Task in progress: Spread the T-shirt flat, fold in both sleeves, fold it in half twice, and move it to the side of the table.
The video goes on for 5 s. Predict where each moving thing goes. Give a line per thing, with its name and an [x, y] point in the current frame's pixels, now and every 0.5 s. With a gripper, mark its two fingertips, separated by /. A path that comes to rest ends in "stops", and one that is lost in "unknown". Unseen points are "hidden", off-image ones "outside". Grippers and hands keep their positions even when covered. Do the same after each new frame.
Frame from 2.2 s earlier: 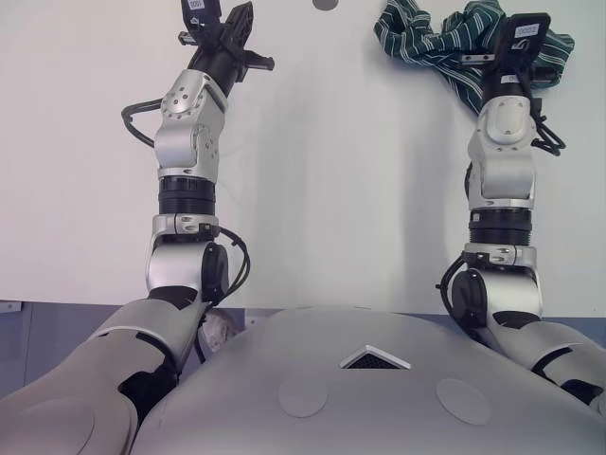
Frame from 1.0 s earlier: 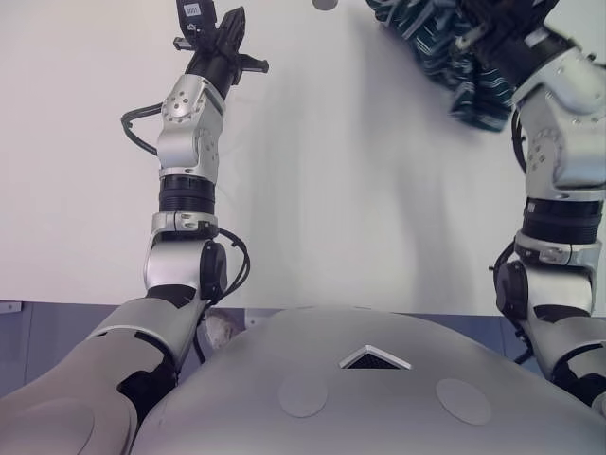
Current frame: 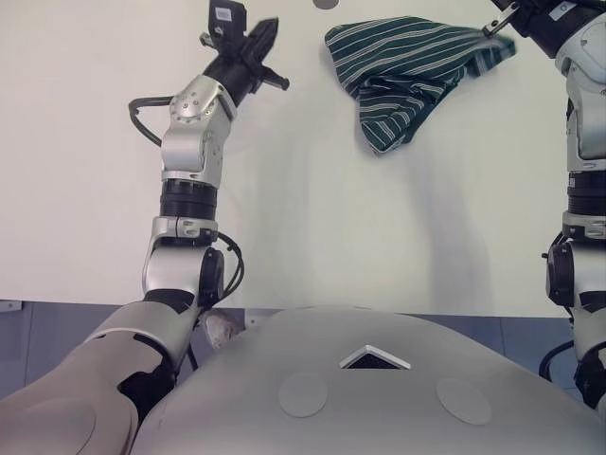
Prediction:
green striped T-shirt: [402, 69] [402, 69] [402, 69] [373, 54] [284, 33] [297, 38] [303, 41] [303, 41] [371, 24] [365, 9] [327, 29]
left gripper: [276, 18]/[278, 21] [361, 128]/[363, 133] [377, 128]/[377, 135] [320, 0]/[323, 0] outside outside outside outside outside outside outside
right gripper: [476, 0]/[502, 0] [432, 11]/[456, 0] [433, 18]/[450, 2] [458, 0]/[490, 0] [352, 10]/[386, 0] [332, 42]/[359, 16] [334, 43]/[350, 24] [340, 34]/[344, 29] outside outside [450, 0]/[452, 0]

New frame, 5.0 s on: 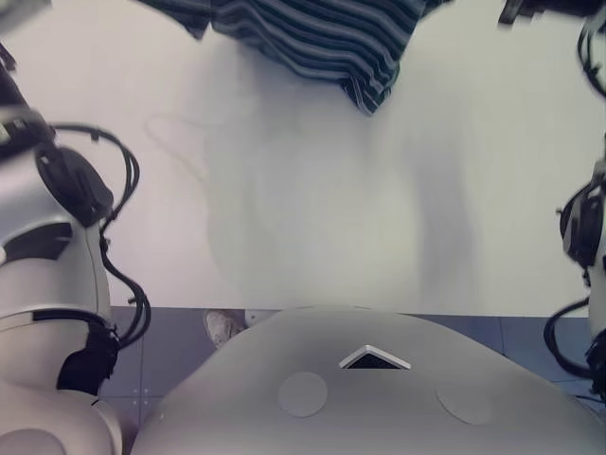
green striped T-shirt: [327, 29] [311, 169] [309, 177] [307, 186] [305, 192] [306, 191] [308, 191] [321, 169] [327, 154] [335, 140] [344, 126]
left gripper: outside [222, 228]/[223, 232] [243, 205]/[243, 209] [263, 182]/[264, 186] [281, 164]/[281, 167] [282, 162]/[282, 165] [283, 161]/[283, 164] [285, 150]/[285, 154] [282, 128]/[283, 132] [247, 147]/[247, 151] [211, 167]/[211, 170]
right gripper: [450, 0]/[452, 0] [348, 274]/[345, 254] [340, 231]/[339, 216] [332, 188]/[332, 179] [326, 151]/[328, 147] [329, 141]/[331, 136] [332, 131]/[333, 126] [397, 69]/[399, 64] [376, 113]/[378, 108] [373, 143]/[374, 139] [370, 174]/[371, 170]

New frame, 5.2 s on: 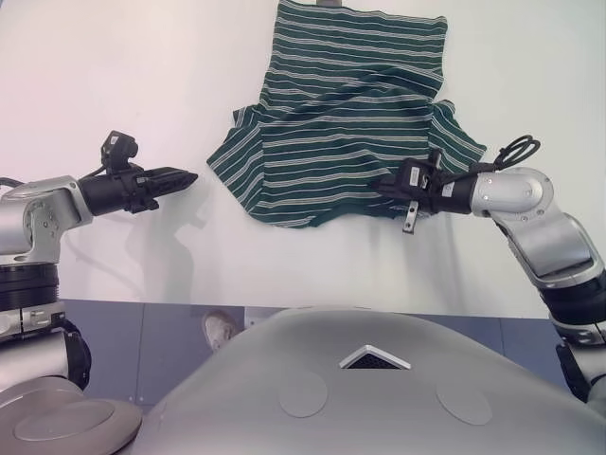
green striped T-shirt: [347, 120] [347, 120] [357, 121] [363, 120] [358, 123] [355, 123] [353, 122] [351, 122] [350, 122] [348, 123] [346, 128]
left gripper: [197, 174]/[197, 177] [216, 167]/[217, 171] [296, 172]/[296, 176] [293, 128]/[294, 133] [298, 120]/[300, 124] [295, 123]/[297, 127] [286, 126]/[288, 133] [268, 129]/[273, 146] [251, 133]/[258, 159] [254, 155]/[253, 182] [260, 186]/[252, 210]
right gripper: [368, 186]/[369, 182] [368, 202]/[369, 198] [362, 207]/[363, 203] [454, 118]/[466, 107] [467, 161]/[469, 156] [408, 175]/[412, 165] [379, 175]/[385, 162] [396, 154]/[402, 141] [412, 134]/[419, 121] [420, 170]/[424, 159] [425, 216]/[425, 207]

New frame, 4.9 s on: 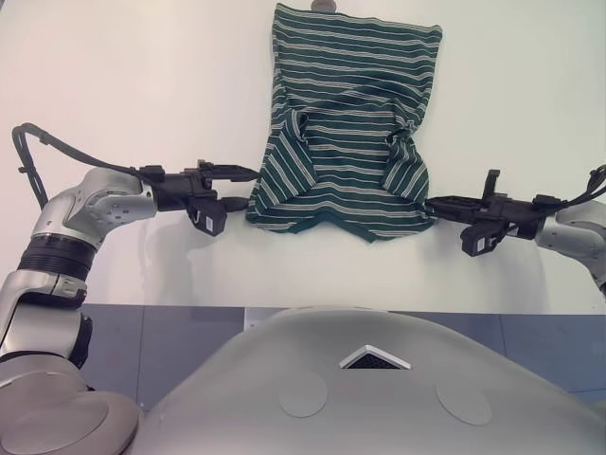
green striped T-shirt: [347, 123] [342, 149] [340, 124] [338, 85] [330, 87] [304, 96] [301, 106] [304, 116] [307, 127] [308, 115] [308, 113]
left gripper: [260, 175]/[252, 203] [256, 231]/[254, 239] [242, 151]/[244, 154] [225, 37]/[230, 39] [297, 88]/[300, 93] [255, 59]/[256, 64] [245, 79]/[245, 84] [249, 118]/[249, 124] [253, 157]/[253, 163] [258, 100]/[259, 105] [218, 52]/[220, 55]
right gripper: [425, 210]/[425, 202] [424, 236]/[423, 230] [434, 154]/[433, 145] [448, 44]/[447, 32] [399, 68]/[400, 62] [347, 127]/[345, 110] [340, 133]/[339, 116] [347, 127]/[346, 112] [353, 121]/[353, 109] [354, 100]/[356, 93] [312, 69]/[315, 64]

